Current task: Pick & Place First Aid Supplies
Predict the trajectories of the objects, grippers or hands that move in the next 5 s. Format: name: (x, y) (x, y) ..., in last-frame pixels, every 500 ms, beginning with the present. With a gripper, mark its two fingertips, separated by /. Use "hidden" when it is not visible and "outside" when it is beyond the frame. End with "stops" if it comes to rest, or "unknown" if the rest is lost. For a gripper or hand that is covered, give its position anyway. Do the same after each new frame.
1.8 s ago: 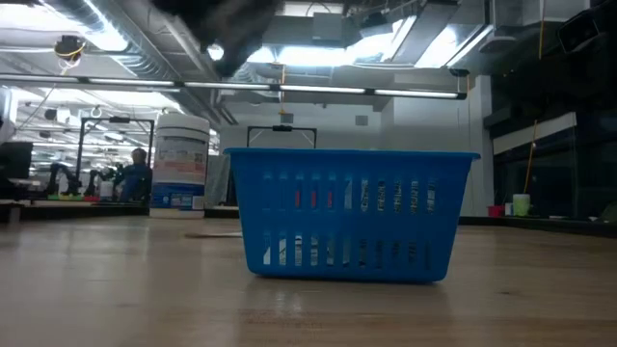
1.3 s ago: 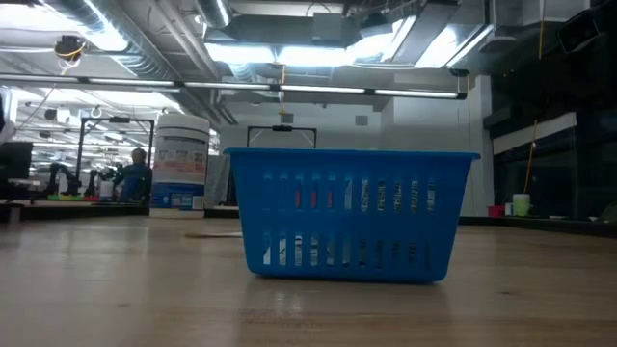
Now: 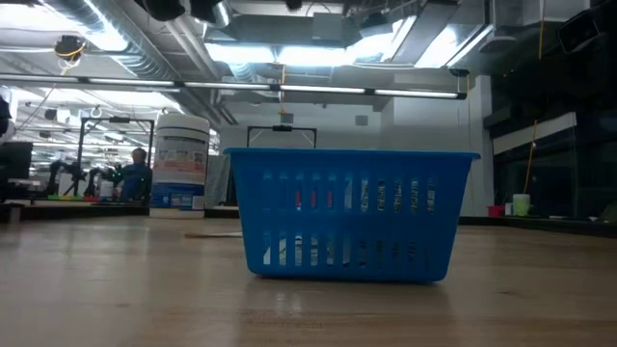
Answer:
robot's left gripper: outside (328, 45)/(328, 45) (304, 96)/(304, 96) (309, 123)/(309, 123) (317, 157)/(317, 157) (309, 159)/(313, 159) (319, 128)/(323, 126) (316, 110)/(319, 107) (295, 108)/(296, 104) (253, 131)/(248, 129) (198, 192)/(189, 190)

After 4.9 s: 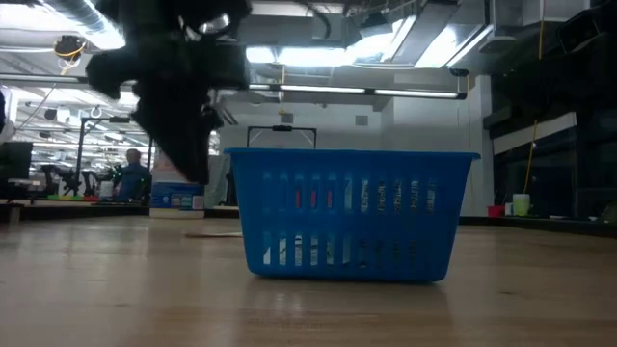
flat bandage packet: (221, 235) (221, 235) (221, 235) (223, 235) (205, 240) (150, 253) hidden hidden hidden hidden hidden
robot's left gripper: (204, 184)/(196, 182) (179, 223)/(163, 225) (198, 236)/(183, 243) (219, 236)/(206, 244) (207, 246)/(207, 246) (220, 196)/(220, 196) (197, 179)/(193, 178) (170, 141)/(131, 126) outside outside outside

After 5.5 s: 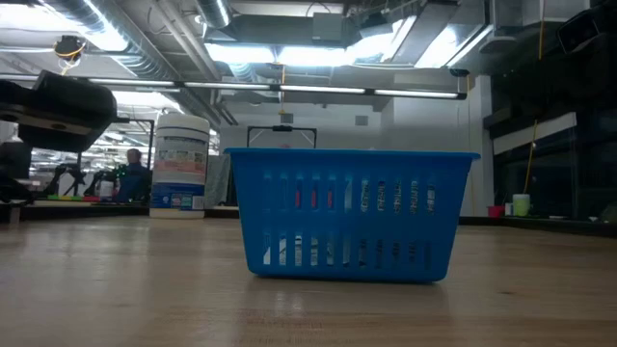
flat bandage packet: hidden (10, 200) (104, 19) (231, 8) (293, 87) hidden hidden hidden hidden hidden hidden
robot's left gripper: outside outside (109, 5)/(108, 4) (253, 4)/(252, 3) (309, 93)/(309, 93) (327, 143)/(327, 143) (330, 174)/(331, 173) (328, 175)/(334, 171) (301, 157)/(305, 154) (217, 169)/(219, 166) (192, 154)/(190, 153)

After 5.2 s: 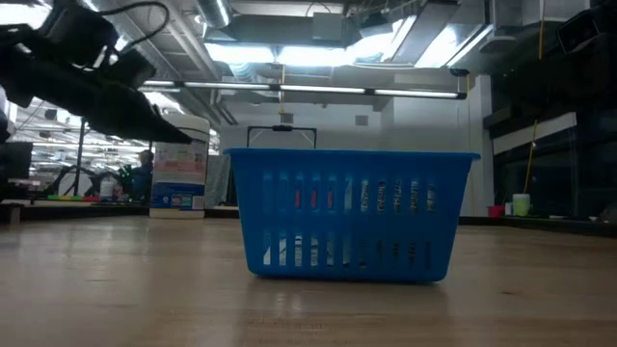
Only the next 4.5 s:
robot's left gripper: (192, 141)/(189, 142) (186, 100)/(181, 101) (173, 92)/(168, 88) stops

